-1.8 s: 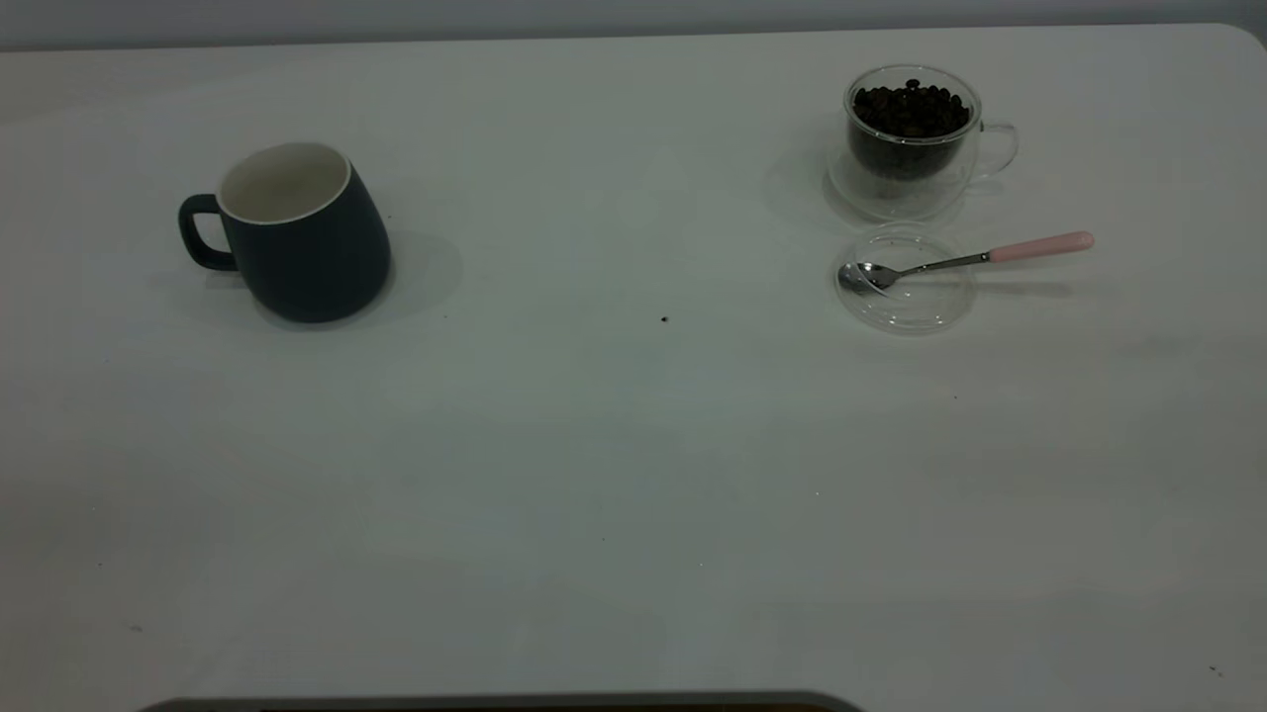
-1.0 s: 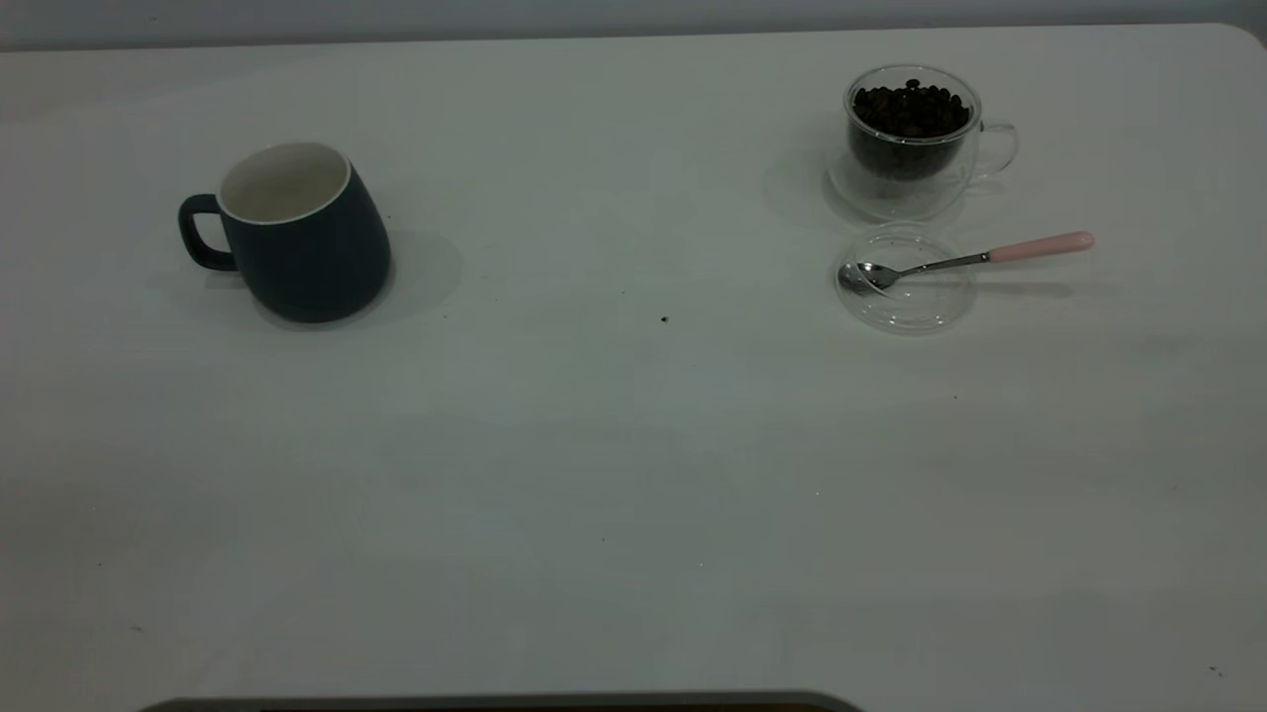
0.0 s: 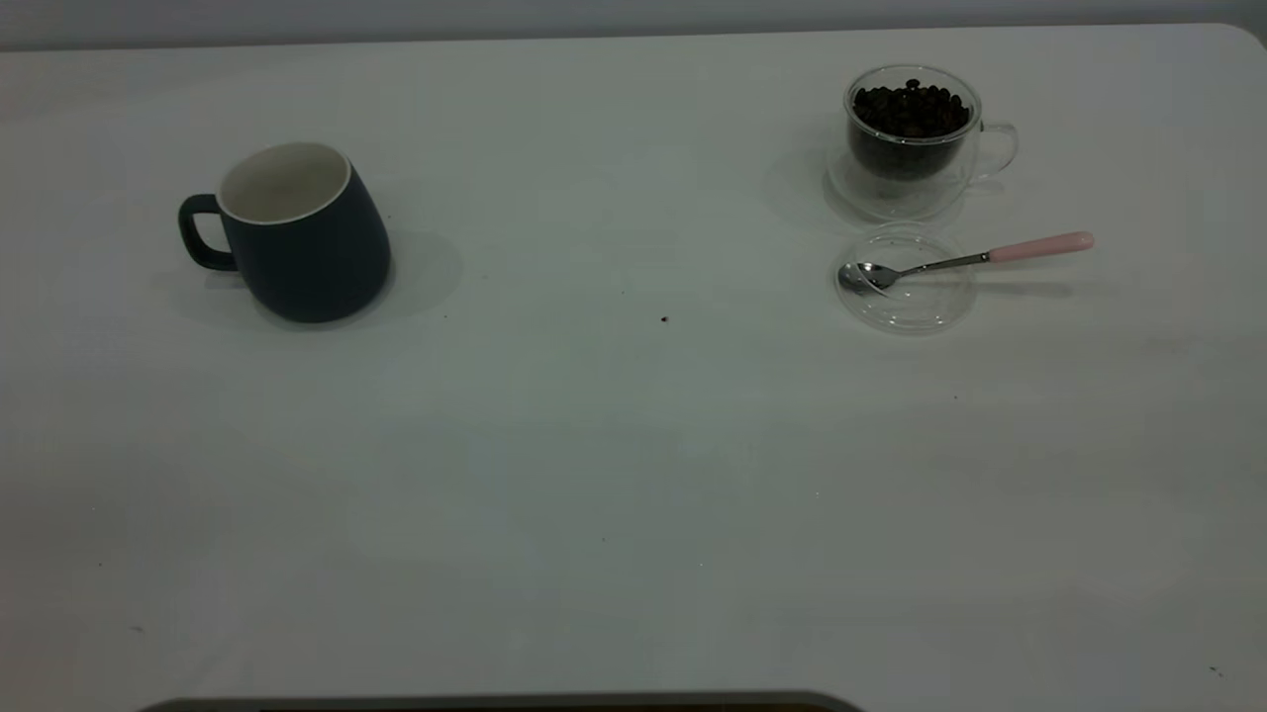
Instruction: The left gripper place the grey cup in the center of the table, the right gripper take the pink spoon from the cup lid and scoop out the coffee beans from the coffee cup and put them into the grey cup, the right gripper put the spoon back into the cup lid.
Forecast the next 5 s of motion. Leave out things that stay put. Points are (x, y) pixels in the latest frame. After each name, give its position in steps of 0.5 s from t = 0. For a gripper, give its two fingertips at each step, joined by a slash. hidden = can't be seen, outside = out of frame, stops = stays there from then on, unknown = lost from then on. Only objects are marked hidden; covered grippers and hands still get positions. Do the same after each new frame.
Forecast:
dark grey mug: (295, 231) (295, 231) (295, 231) (295, 231) (295, 231) (324, 237) (362, 244) (447, 252) (562, 249) (597, 247) (600, 247)
robot's left gripper: outside outside outside outside (7, 118)/(14, 196) (156, 194)/(146, 271) (203, 184)/(199, 261) (364, 184)/(357, 264) (478, 162)/(480, 243) (481, 31)/(505, 116) outside

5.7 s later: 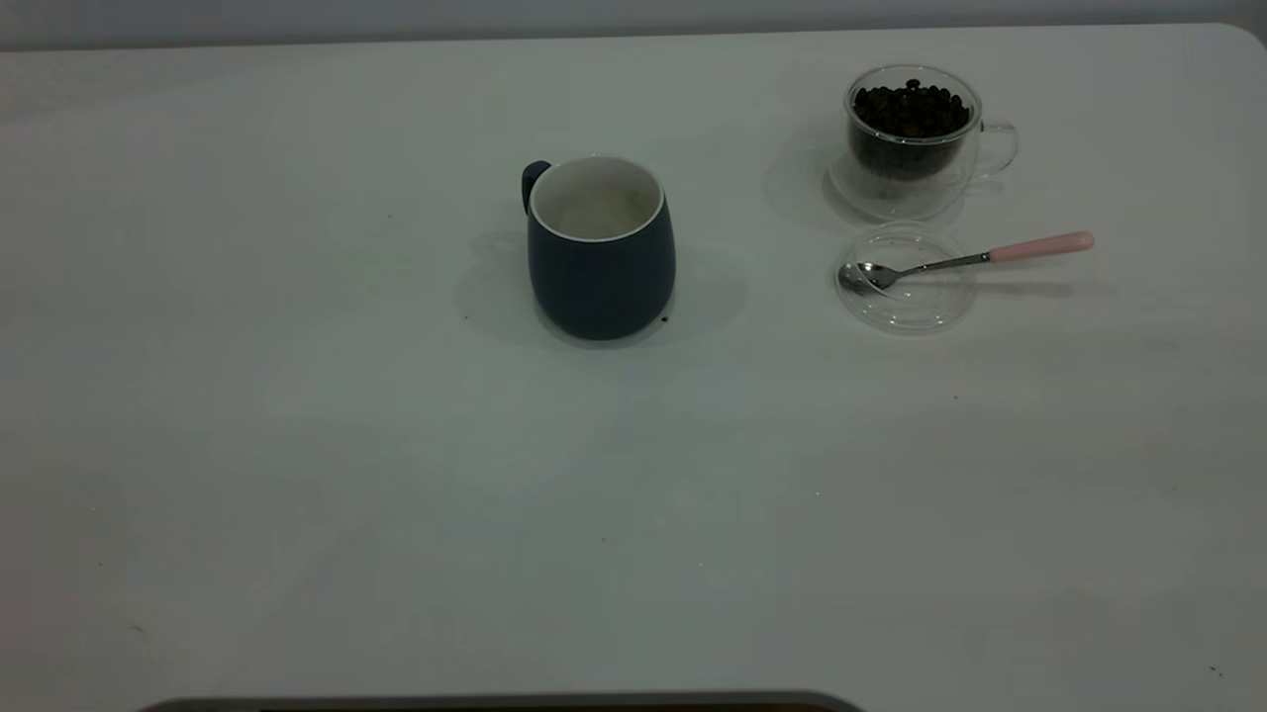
robot's right gripper: outside outside outside outside outside outside outside outside (1185, 8)/outside (1137, 150)/(1194, 209) (1058, 207)/(1098, 261)

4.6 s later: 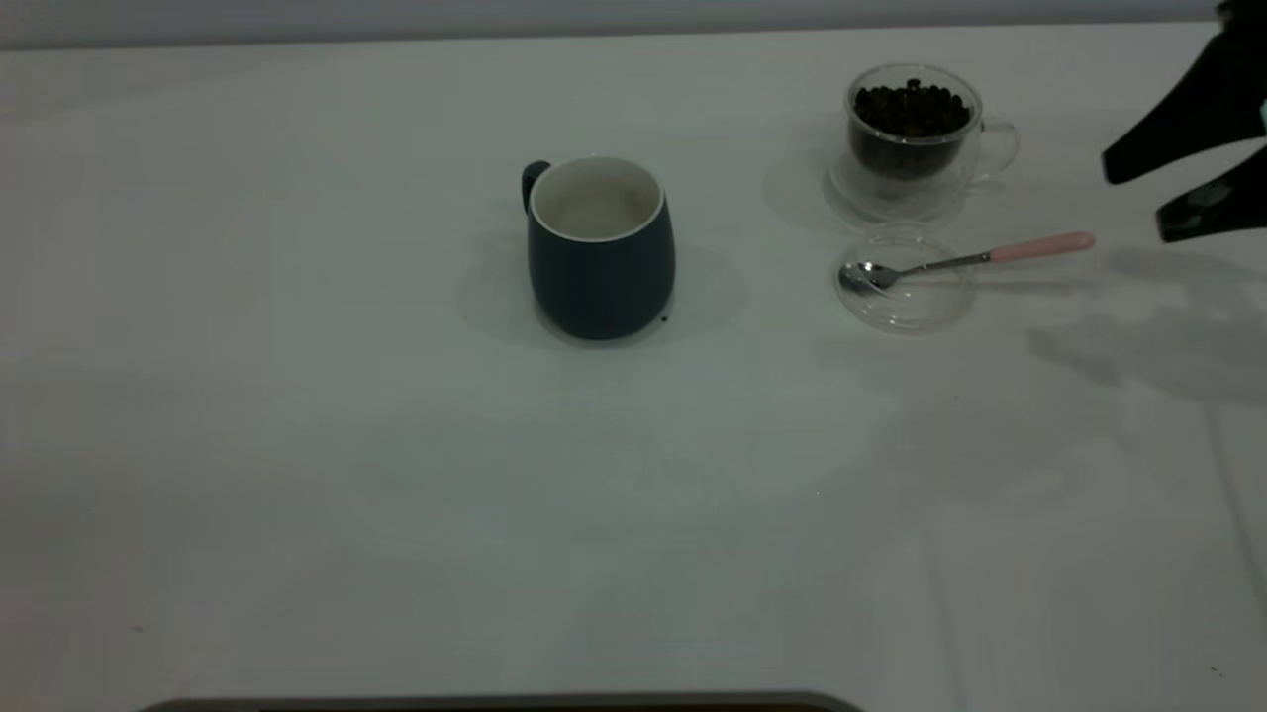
pink-handled spoon: (966, 261) (966, 261) (966, 260) (966, 259) (956, 255) (959, 266) (976, 187) (993, 108) (1001, 57) (994, 86) (1004, 86)
robot's right gripper: (1108, 169)/(1160, 225) (1050, 217)/(1089, 270) (1020, 231)/(1054, 282) (1006, 212)/(1037, 263) (1002, 221)/(1023, 257) (1035, 238)/(1040, 247) (1100, 17)/(1105, 26) outside/(1107, 1) (1051, 44)/(1060, 47) (1040, 57)/(1049, 61) (1065, 70)/(1071, 78)

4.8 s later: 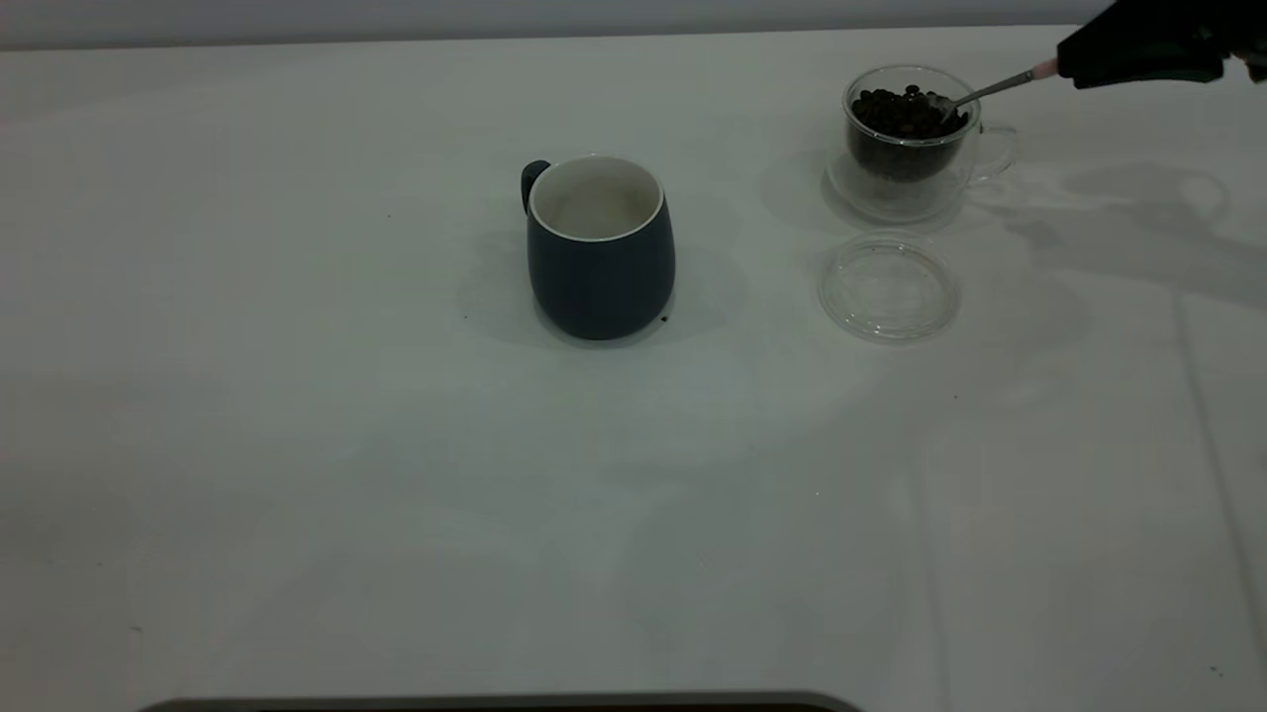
pink-handled spoon: (1006, 85) (1002, 87) (1023, 101) (1012, 72) (940, 64) (795, 93) (717, 126) (713, 134) (723, 113) (793, 151) (874, 201)
robot's right gripper: (1068, 64)/(1075, 70) (1056, 75)/(1061, 83) (1079, 94)/(1082, 105) (1092, 50)/(1093, 63) (1006, 61)/(1007, 74) (846, 84)/(849, 97) (785, 111)/(788, 123) (785, 122)/(788, 126) (799, 95)/(802, 102) (1031, 67)/(1034, 81) (1073, 209)/(1078, 222)

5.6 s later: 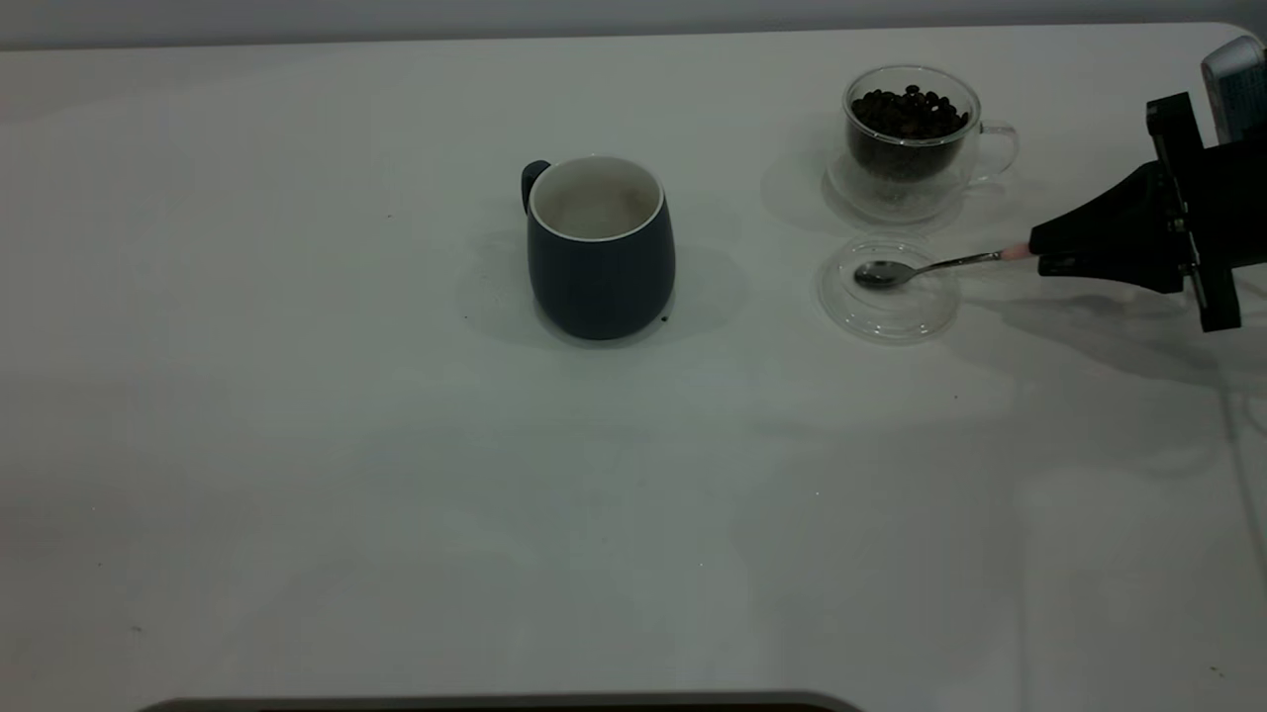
pink-handled spoon: (972, 261) (962, 256) (960, 267) (954, 277) stops
robot's right gripper: (1037, 248)/(1041, 260) (1020, 248)/(1024, 262) (1010, 211)/(1029, 277) (1102, 227)/(1132, 291) outside outside outside outside outside outside outside

